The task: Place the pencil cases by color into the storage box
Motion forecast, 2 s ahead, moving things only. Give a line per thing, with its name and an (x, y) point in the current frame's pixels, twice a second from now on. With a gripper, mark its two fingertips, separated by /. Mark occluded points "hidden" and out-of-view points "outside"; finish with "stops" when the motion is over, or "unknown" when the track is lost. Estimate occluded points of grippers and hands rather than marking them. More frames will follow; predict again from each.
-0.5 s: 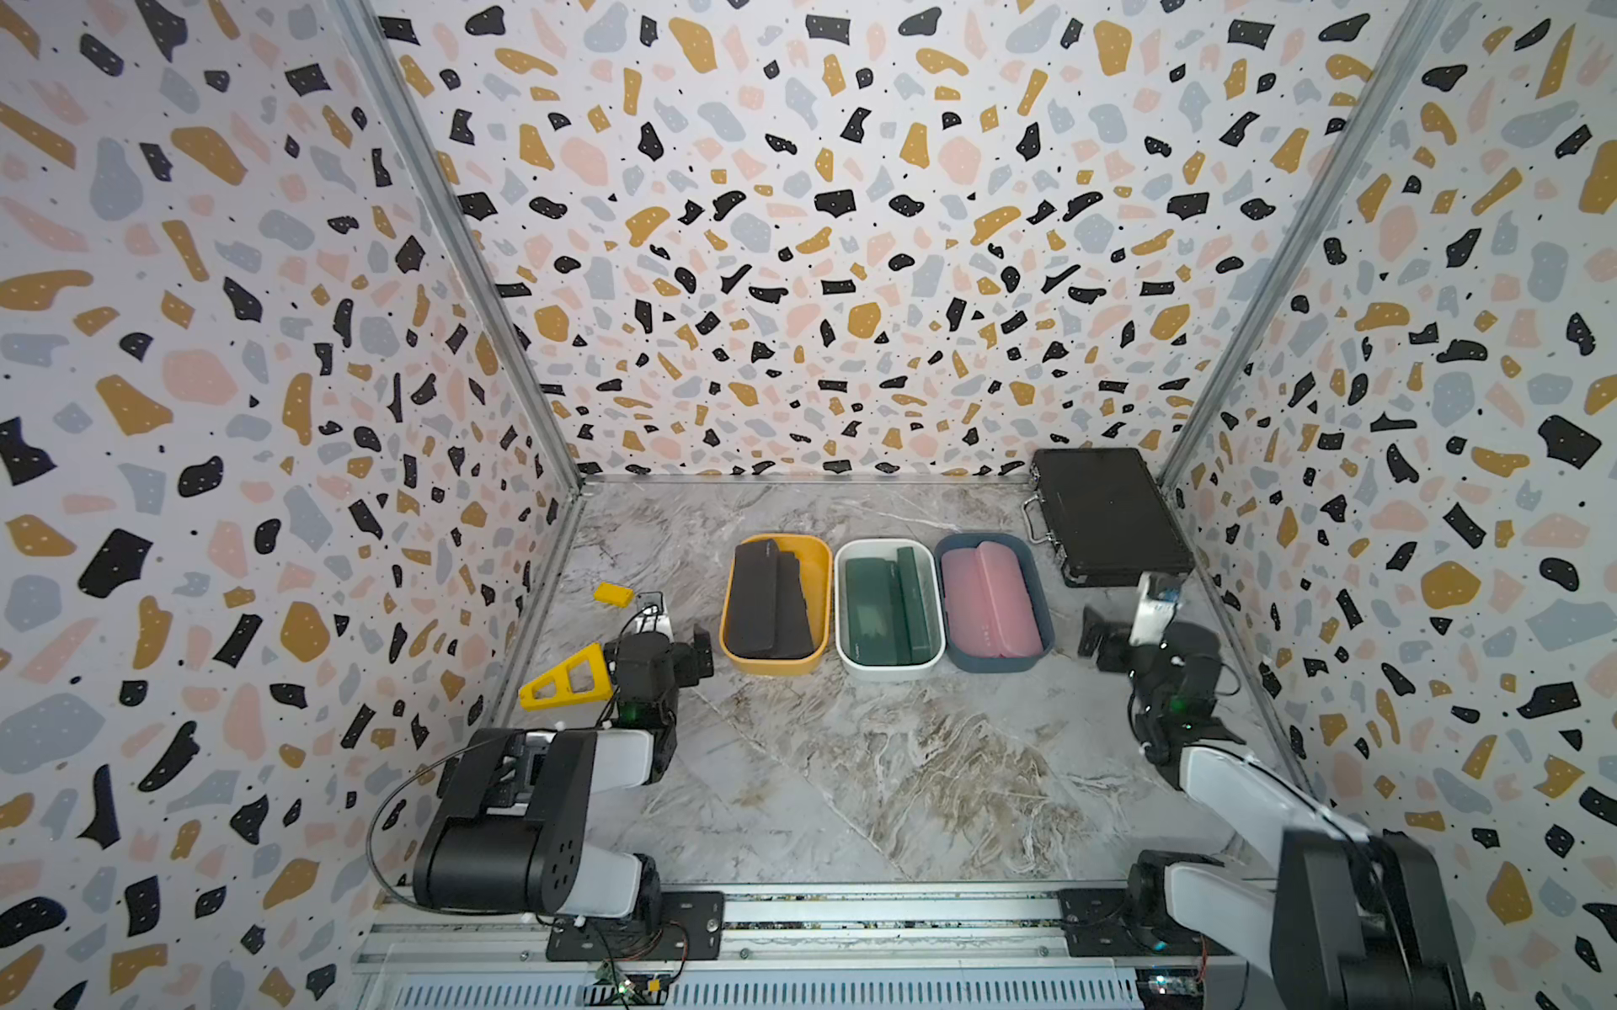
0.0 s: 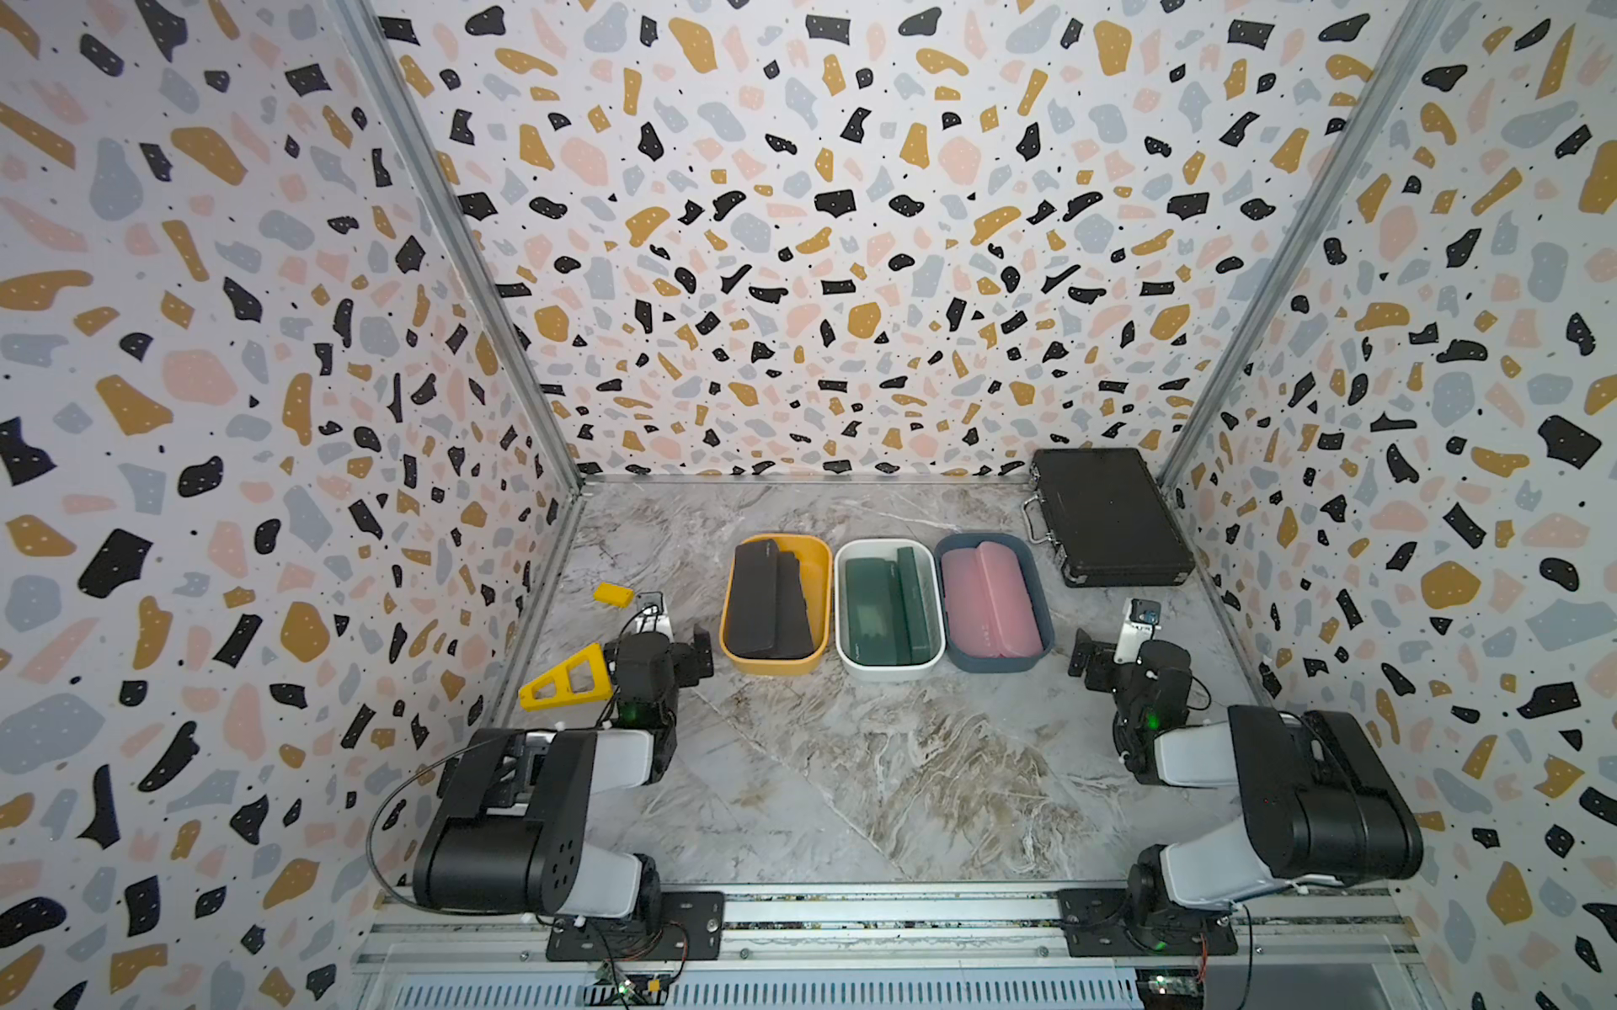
right gripper: (1132, 606)/(1157, 606) (1127, 593)/(1152, 596) (1149, 573)/(1176, 576) (1140, 598)/(1166, 600) (1125, 603)/(1149, 604)

